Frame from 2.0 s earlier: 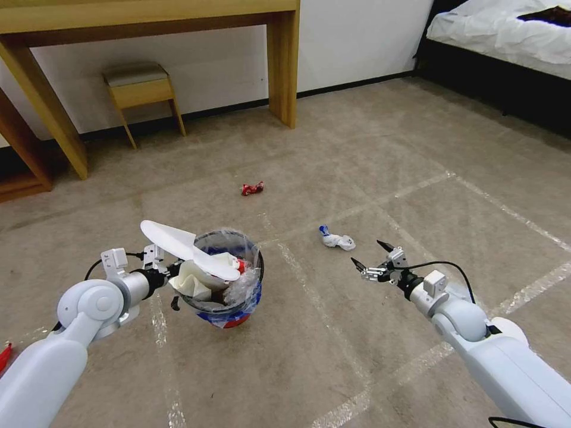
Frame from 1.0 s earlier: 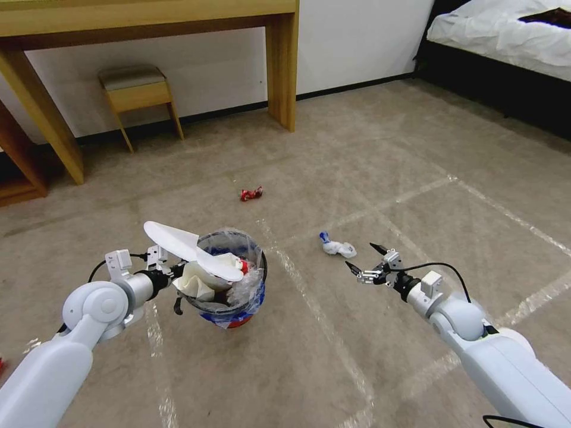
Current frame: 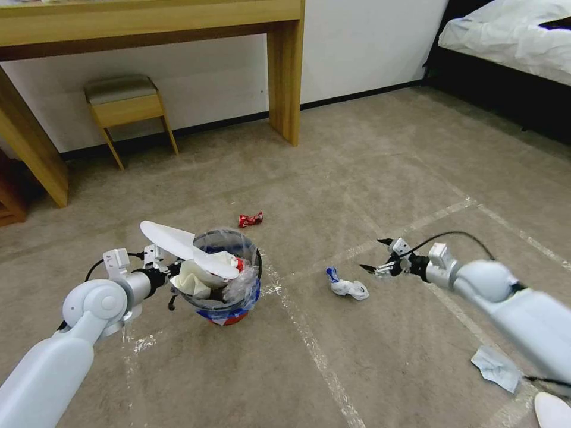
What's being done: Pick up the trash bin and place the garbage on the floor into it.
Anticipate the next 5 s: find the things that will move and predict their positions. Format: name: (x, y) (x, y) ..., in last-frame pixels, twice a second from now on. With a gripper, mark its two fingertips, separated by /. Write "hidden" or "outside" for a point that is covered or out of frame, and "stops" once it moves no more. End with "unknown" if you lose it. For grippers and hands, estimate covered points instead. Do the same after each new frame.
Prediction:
trash bin with plastic liner: (219, 276) (223, 273) (223, 271) (223, 271) (223, 272) (224, 273) (228, 273) (234, 272) (244, 277) (255, 284) (260, 284)
crumpled blue and white wrapper: (347, 285) (347, 285) (347, 285) (347, 285) (346, 286) (346, 286) (350, 283) (364, 263) (370, 228) (374, 189) (299, 208)
robot's left gripper: (192, 261)/(192, 261) (197, 259)/(197, 258) (196, 254)/(196, 254) (195, 256)/(196, 256) (195, 258)/(195, 258) (196, 259)/(196, 259) (199, 259)/(199, 259) (206, 255)/(206, 255) (211, 260)/(211, 260) (230, 265)/(231, 265) (234, 263)/(235, 263)
robot's right gripper: (379, 240)/(361, 264) (371, 264)/(357, 285) (372, 274)/(363, 297) (365, 276)/(357, 299) (344, 280)/(334, 302) (354, 275)/(346, 299) (360, 288)/(356, 298) (373, 280)/(373, 280) (385, 214)/(385, 214) (375, 208)/(375, 208) (300, 227)/(300, 227)

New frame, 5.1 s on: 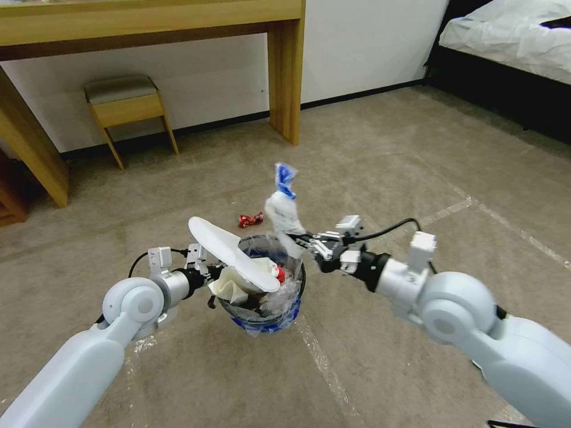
trash bin with plastic liner: (260, 284) (253, 284) (253, 280) (252, 276) (252, 273) (256, 271) (261, 274) (266, 283) (269, 284) (268, 285) (262, 284)
crumpled blue and white wrapper: (285, 211) (248, 213) (259, 226) (269, 239) (280, 252) (279, 260) (278, 255) (274, 249) (271, 243) (269, 251) (263, 251)
robot's left gripper: (233, 263)/(234, 263) (229, 261)/(229, 261) (225, 260)/(226, 260) (220, 256)/(220, 256) (225, 255)/(226, 255) (229, 255)/(230, 255) (234, 258)/(235, 258) (242, 264)/(242, 264) stops
robot's right gripper: (288, 231)/(288, 231) (254, 231)/(254, 231) (261, 227)/(261, 227) (282, 243)/(282, 243) (288, 267)/(288, 267) (287, 275)/(287, 275) (284, 266)/(284, 266) (280, 263)/(280, 263) (279, 258)/(279, 258) (278, 264)/(274, 268) (284, 252)/(268, 269)

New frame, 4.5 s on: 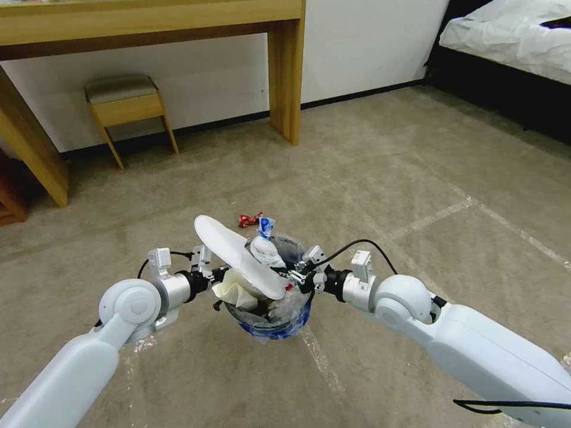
trash bin with plastic liner: (268, 285) (262, 284) (256, 283) (250, 282) (246, 284) (243, 285) (243, 285) (244, 284) stops
crumpled blue and white wrapper: (269, 251) (263, 251) (256, 251) (250, 251) (246, 252) (242, 254) (242, 254) (243, 253) (244, 254) stops
light blue tissue: hidden hidden hidden (497, 369) (499, 370) (501, 372) (523, 392) (550, 416) stops
robot's left gripper: (243, 266)/(243, 266) (241, 266)/(242, 266) (235, 265)/(235, 265) (221, 262)/(221, 262) (217, 263)/(217, 263) (218, 269)/(218, 269) (217, 264)/(218, 264) (218, 265)/(218, 265) (217, 266)/(218, 266) (218, 266)/(219, 266) (221, 263)/(222, 263)
robot's right gripper: (278, 264)/(274, 268) (284, 252)/(268, 269) (296, 240)/(272, 266) (330, 218)/(304, 240) (398, 233)/(367, 254) (417, 247)/(385, 267) (411, 244)/(379, 265) (418, 247)/(385, 268) (418, 249)/(386, 270) (421, 252)/(389, 273) (486, 262)/(450, 283)

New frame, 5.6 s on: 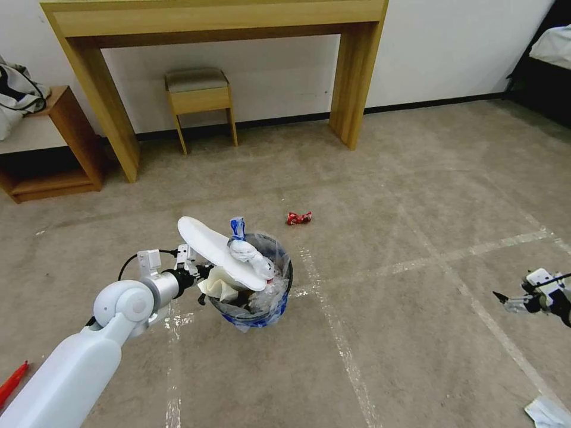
trash bin with plastic liner: (249, 281) (253, 286) (252, 285) (250, 284) (249, 284) (252, 284) (254, 285) (254, 288) (253, 289) stops
crumpled blue and white wrapper: (249, 251) (255, 258) (253, 256) (251, 255) (249, 254) (251, 254) (253, 256) (254, 258) stops
light blue tissue: (550, 416) (542, 410) (534, 402) (525, 393) (522, 390) stops
robot's left gripper: (224, 260)/(225, 260) (228, 265)/(229, 265) (228, 263)/(229, 263) (226, 262)/(227, 262) (222, 262)/(222, 262) (227, 263)/(227, 263) (227, 265)/(227, 265) (229, 267)/(229, 267) stops
robot's right gripper: (532, 267)/(496, 288) (543, 287)/(504, 306) outside/(549, 331) outside/(546, 379) (542, 372)/(502, 370) (564, 380)/(520, 377) (560, 383)/(517, 381) (567, 392)/(525, 397) (557, 393)/(519, 400) (555, 391)/(515, 395) (546, 392)/(510, 394)

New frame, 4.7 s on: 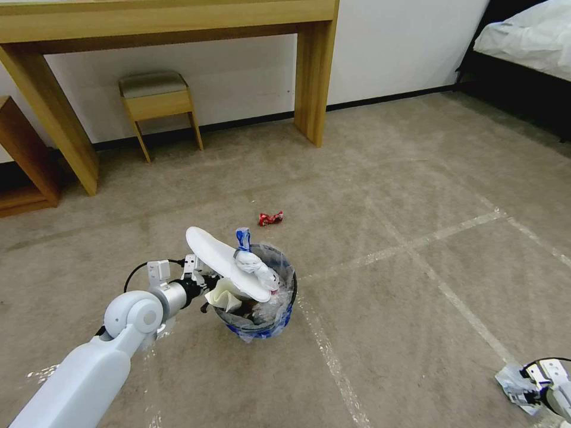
trash bin with plastic liner: (253, 292) (254, 292) (257, 292) (256, 293) (256, 295) (259, 293) (260, 292) (265, 289) (273, 291) (288, 296) (298, 306)
crumpled blue and white wrapper: (254, 262) (254, 262) (257, 261) (256, 263) (257, 265) (259, 264) (261, 261) (265, 258) (274, 260) (289, 265) (299, 273)
light blue tissue: (520, 388) (519, 386) (525, 388) (526, 385) (524, 381) (527, 372) (521, 333) (441, 289) (374, 258) (355, 278) (346, 287)
robot's left gripper: (228, 271)/(229, 271) (229, 271)/(229, 271) (230, 270)/(230, 270) (230, 272)/(230, 272) (230, 274)/(231, 274) (232, 271)/(232, 271) (235, 268)/(235, 268) (238, 263)/(238, 263) (248, 271)/(249, 270) (264, 273)/(264, 273) (270, 283)/(270, 283)
robot's right gripper: (553, 391)/(512, 394) (550, 394)/(513, 396) (553, 395)/(520, 396) (544, 399)/(533, 399) (538, 393)/(538, 393) (540, 383)/(540, 383) (535, 342)/(535, 342) (457, 270)/(456, 270) (383, 267)/(383, 268) (366, 287)/(365, 288) (356, 293)/(356, 293)

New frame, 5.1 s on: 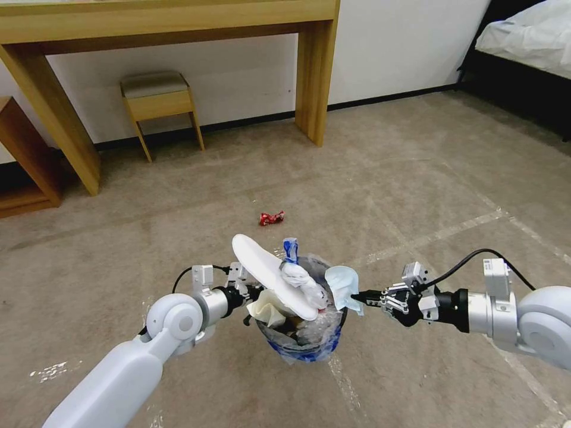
trash bin with plastic liner: (300, 309) (314, 317) (325, 323) (327, 323) (305, 312) (286, 303) (279, 302) (272, 302) (269, 300) stops
crumpled blue and white wrapper: (301, 276) (315, 282) (323, 286) (324, 286) (303, 277) (284, 271) (276, 271) (268, 270) (265, 270) stops
light blue tissue: (344, 288) (345, 289) (346, 288) (341, 289) (322, 281) (305, 275) (297, 274) (289, 272) (286, 271) stops
robot's left gripper: (274, 283)/(274, 283) (286, 289)/(286, 289) (295, 294)/(295, 294) (297, 294)/(298, 294) (288, 289)/(288, 289) (252, 278)/(253, 278) (251, 276)/(251, 276) (244, 280)/(244, 280) (238, 282)/(239, 282) (236, 280)/(236, 280) (240, 278)/(241, 278)
robot's right gripper: (355, 296)/(355, 296) (356, 296)/(356, 296) (356, 296)/(356, 296) (361, 288)/(353, 299) (387, 258)/(367, 282) (439, 244)/(411, 262) (465, 267)/(432, 282) (441, 263)/(410, 280) (426, 270)/(397, 287) (432, 266)/(402, 281) (433, 268)/(402, 282)

